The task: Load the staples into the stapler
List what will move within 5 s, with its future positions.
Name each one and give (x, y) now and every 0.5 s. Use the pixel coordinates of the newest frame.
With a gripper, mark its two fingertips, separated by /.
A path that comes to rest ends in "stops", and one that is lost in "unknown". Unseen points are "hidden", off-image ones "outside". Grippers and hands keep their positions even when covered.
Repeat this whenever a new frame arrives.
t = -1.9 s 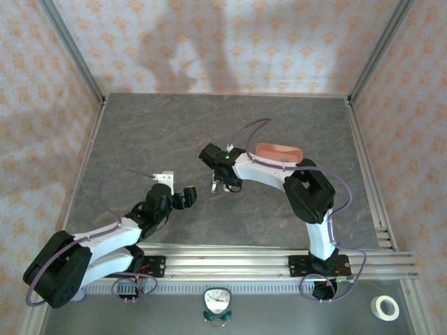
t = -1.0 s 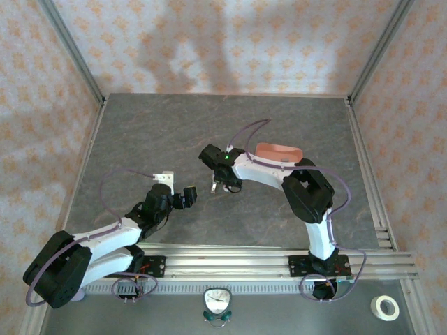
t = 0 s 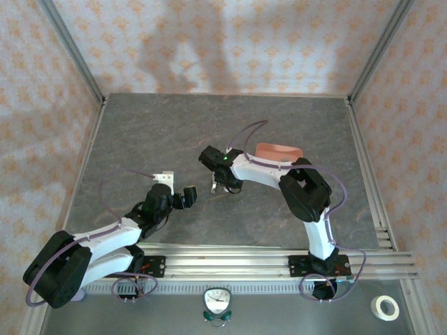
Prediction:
robot's left gripper: (171, 186)/(192, 187) (172, 179)/(193, 181) (175, 164)/(198, 169) (182, 165)/(204, 171) (182, 164)/(203, 169) (180, 161)/(202, 166) (180, 161)/(202, 166) (180, 161)/(202, 166) (180, 161)/(202, 166) (179, 164)/(201, 168) (180, 176)/(200, 177)
robot's right gripper: (227, 179)/(233, 181) (236, 165)/(243, 167) (277, 157)/(283, 161) (291, 158)/(294, 163) (285, 159)/(289, 163) (284, 158)/(287, 163) (283, 156)/(287, 161) (284, 160)/(286, 162) (285, 159)/(287, 161) (274, 169)/(277, 171) (257, 199)/(260, 200)

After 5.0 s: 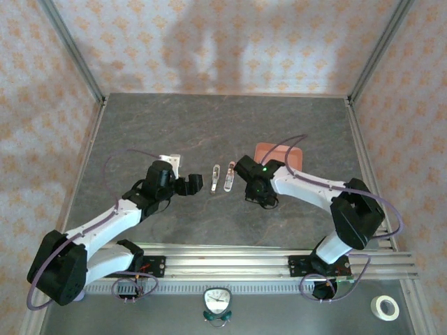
robot's left gripper: (180, 176)/(200, 177) (180, 181)/(199, 180) (180, 182)/(199, 182) (180, 182)/(199, 182) (179, 184)/(199, 183) (179, 184)/(199, 183) (186, 186)/(203, 185) (201, 189)/(216, 188) (210, 189)/(222, 188) (212, 188)/(224, 188) (196, 181)/(211, 181)
robot's right gripper: (257, 199)/(260, 200) (256, 209)/(260, 210) (254, 206)/(262, 206) (255, 203)/(263, 203) (256, 207)/(262, 208) (255, 208)/(260, 209) (257, 204)/(261, 204) (258, 193)/(262, 194) (260, 193)/(263, 194) (260, 194)/(264, 195) (251, 198)/(255, 198)

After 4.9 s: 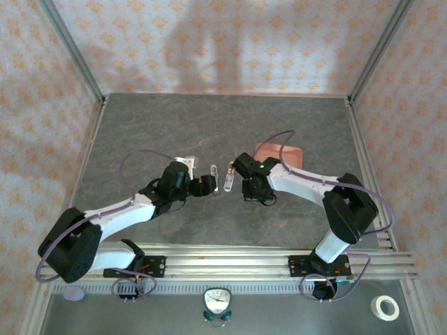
silver staple strip: hidden (254, 204) (254, 204) (254, 204) (254, 204) (254, 204) (249, 197) hidden hidden (215, 190) (215, 190)
robot's left gripper: (200, 181)/(215, 180) (188, 185)/(204, 184) (187, 185)/(204, 184) (187, 185)/(204, 184) (187, 185)/(204, 184) (187, 185)/(204, 184) (180, 190)/(197, 188) (168, 196)/(186, 192) stops
robot's right gripper: (253, 197)/(257, 197) (252, 203)/(256, 202) (250, 197)/(257, 196) (250, 201)/(258, 200) (251, 201)/(256, 201) (252, 202)/(256, 201) (247, 192)/(250, 192) (223, 186)/(226, 185) (215, 182)/(219, 181) stops

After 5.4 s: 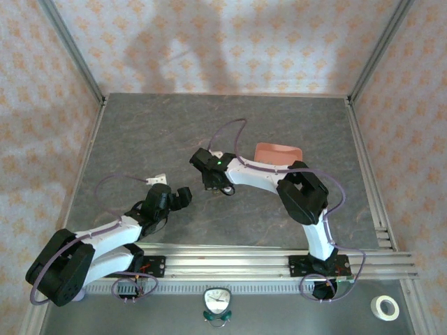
robot's left gripper: (167, 195)/(187, 190) (167, 194)/(187, 190) (167, 194)/(186, 189) (168, 192)/(187, 188) (184, 170)/(203, 171) (204, 161)/(221, 163) (211, 163)/(225, 167) (218, 166)/(227, 170) (216, 176)/(224, 183) (210, 174)/(220, 177) (210, 183)/(218, 185)
robot's right gripper: (214, 182)/(217, 181) (215, 183)/(218, 182) (214, 183)/(218, 182) (214, 176)/(221, 176) (237, 177)/(244, 179) (241, 179)/(249, 182) (245, 182)/(253, 185) stops

